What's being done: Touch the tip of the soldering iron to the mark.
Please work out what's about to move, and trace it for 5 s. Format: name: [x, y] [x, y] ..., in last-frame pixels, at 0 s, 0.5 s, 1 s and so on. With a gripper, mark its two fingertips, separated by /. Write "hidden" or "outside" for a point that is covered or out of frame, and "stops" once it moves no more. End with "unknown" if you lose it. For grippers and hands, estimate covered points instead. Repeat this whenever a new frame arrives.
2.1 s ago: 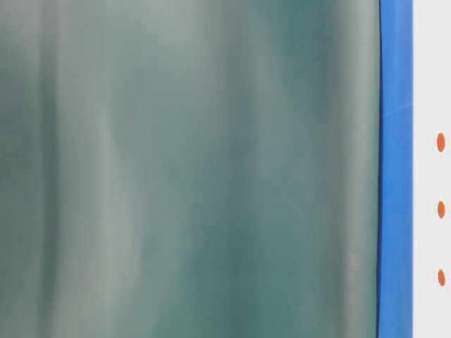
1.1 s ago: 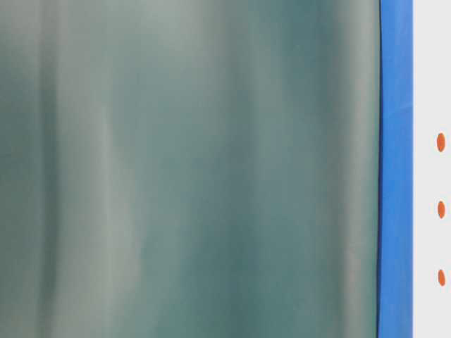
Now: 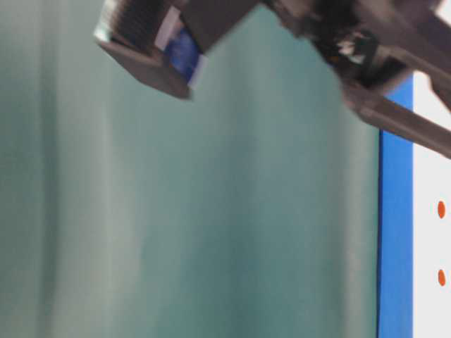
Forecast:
red-handled soldering iron: hidden hidden hidden hidden [441, 183] [414, 175] [368, 161] [329, 152] [322, 133] [341, 100] [339, 104]
black robot gripper: [450, 162]/[450, 120] outside outside outside [450, 141]/[450, 144] [425, 137]/[424, 140] [382, 132]/[378, 134] [343, 132]/[339, 134] [333, 117]/[329, 119] [350, 81]/[346, 84] [348, 85]/[344, 87]

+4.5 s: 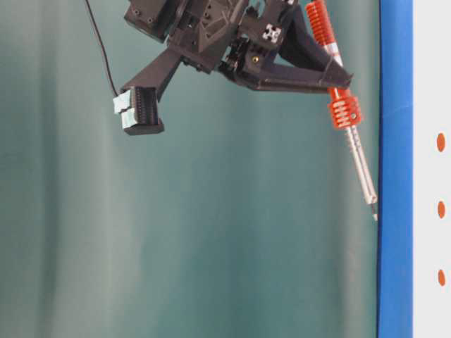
red-handled soldering iron: [341, 100] [339, 104] [338, 108] [338, 108] [362, 139] [384, 149] [407, 158] [412, 160] [412, 159] [407, 155] [326, 158]
black robot gripper: [350, 81]/[346, 84] [348, 85]/[344, 87] [346, 89]/[343, 91] [346, 89]/[342, 91] [370, 119]/[366, 122] [393, 129]/[389, 131] [417, 138]/[412, 140] [422, 140]/[417, 142] [422, 140]/[418, 142] [417, 136]/[412, 138] [337, 139]/[333, 141]

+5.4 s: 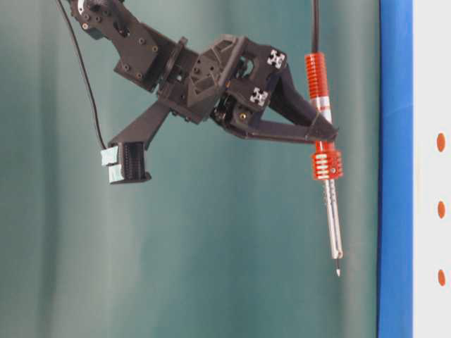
red-handled soldering iron: [326, 154] [332, 111] [331, 76] [331, 76] [331, 76] [365, 73] [393, 81] [410, 87] [410, 88] [405, 90] [381, 92]
black robot gripper: [336, 134]/[332, 136] [342, 91]/[338, 94] [342, 54]/[338, 57] [342, 54]/[338, 57] [342, 54]/[338, 57] [374, 51]/[370, 55] [403, 60]/[399, 63] [420, 66]/[416, 69] [421, 67]/[416, 69] [415, 69]/[411, 72] [390, 71]/[386, 74]

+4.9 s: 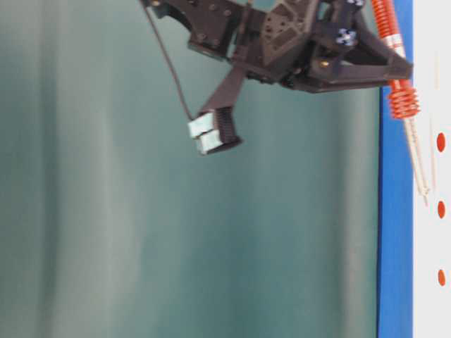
red-handled soldering iron: [402, 92] [328, 92] [322, 77] [327, 24] [326, 15] [328, 11] [347, 16] [391, 30] [410, 31] [413, 29] [413, 27]
black robot gripper: [412, 71]/[407, 74] [338, 71]/[333, 74] [331, 57]/[327, 59] [335, 2]/[331, 5] [334, 1]/[330, 2] [336, 0]/[331, 0] [354, 0]/[350, 0] [400, 9]/[396, 12] [420, 8]/[416, 11] [423, 5]/[418, 9] [422, 3]/[418, 7]

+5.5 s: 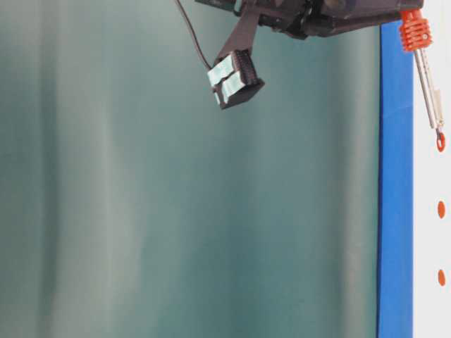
red-handled soldering iron: [413, 25] [331, 21] [316, 19] [315, 10] [342, 10] [418, 13] [441, 51] [446, 174] hidden hidden hidden
black robot gripper: [422, 1]/[418, 5] [341, 0]/[337, 2] [326, 0]/[321, 0] [324, 0]/[320, 0] outside outside [450, 0]/[450, 5] [450, 137]/[450, 140] outside outside outside

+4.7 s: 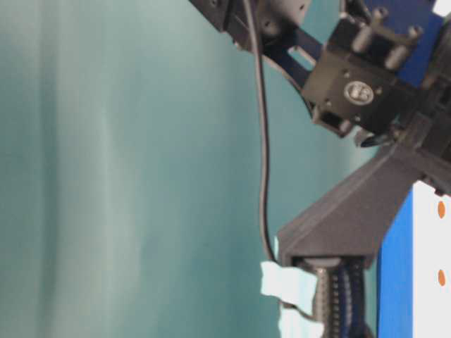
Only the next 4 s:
black robot gripper: outside outside outside [450, 158]/[450, 162] [419, 183]/[392, 180] [356, 151]/[340, 153] [268, 39]/[254, 48] outside outside

